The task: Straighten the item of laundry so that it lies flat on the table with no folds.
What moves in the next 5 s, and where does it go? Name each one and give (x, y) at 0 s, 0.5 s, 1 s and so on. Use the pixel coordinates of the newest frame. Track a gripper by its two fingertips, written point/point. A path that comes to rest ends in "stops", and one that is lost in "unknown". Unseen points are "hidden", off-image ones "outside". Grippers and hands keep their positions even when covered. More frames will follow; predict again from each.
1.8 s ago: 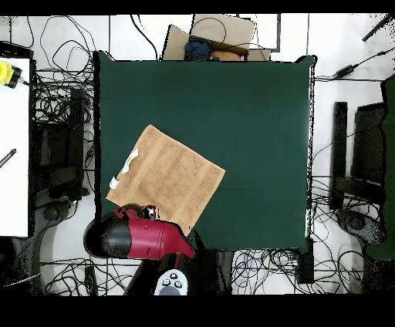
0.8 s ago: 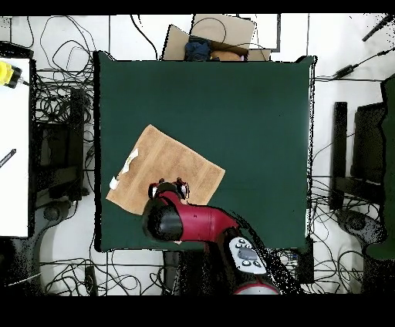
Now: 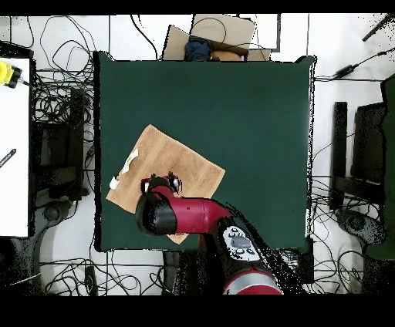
gripper: (154, 175)/(167, 173) (153, 174)/(165, 172) (152, 169)/(163, 166) (146, 165)/(157, 162) (141, 164)/(151, 160) (142, 162)/(153, 158) (146, 161)/(157, 157) (149, 160)/(160, 157) (149, 160)/(160, 157) (155, 157)/(156, 157) (155, 157)/(155, 157)

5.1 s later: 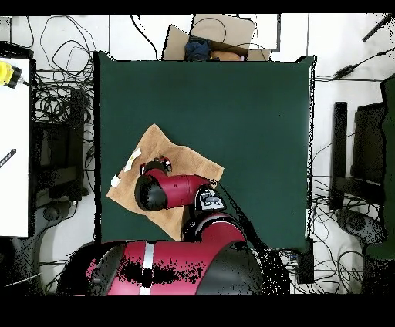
tan towel: (166, 183) (166, 183) (165, 173) (165, 157) (164, 144) stops
gripper: (155, 157)/(155, 157) (155, 157)/(155, 157) (156, 148)/(156, 148) (156, 129)/(156, 129) (155, 117)/(155, 117) (151, 114)/(155, 113) (146, 113)/(157, 109) (146, 112)/(157, 108) (147, 110)/(160, 106) (160, 119)/(172, 116) (159, 132)/(171, 129)

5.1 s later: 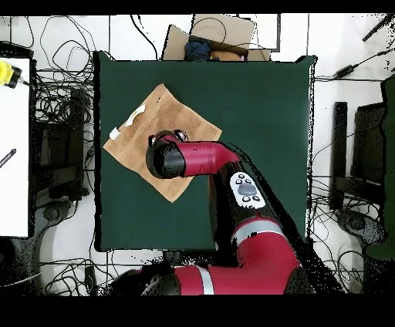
gripper: (159, 133)/(171, 130) (163, 137)/(175, 134) (173, 146)/(184, 143) (173, 145)/(183, 142) (173, 145)/(183, 141) (182, 147)/(193, 143) (211, 144)/(223, 141) (220, 138)/(232, 135) (207, 144)/(219, 141) (192, 148)/(203, 144) (190, 151)/(200, 147)

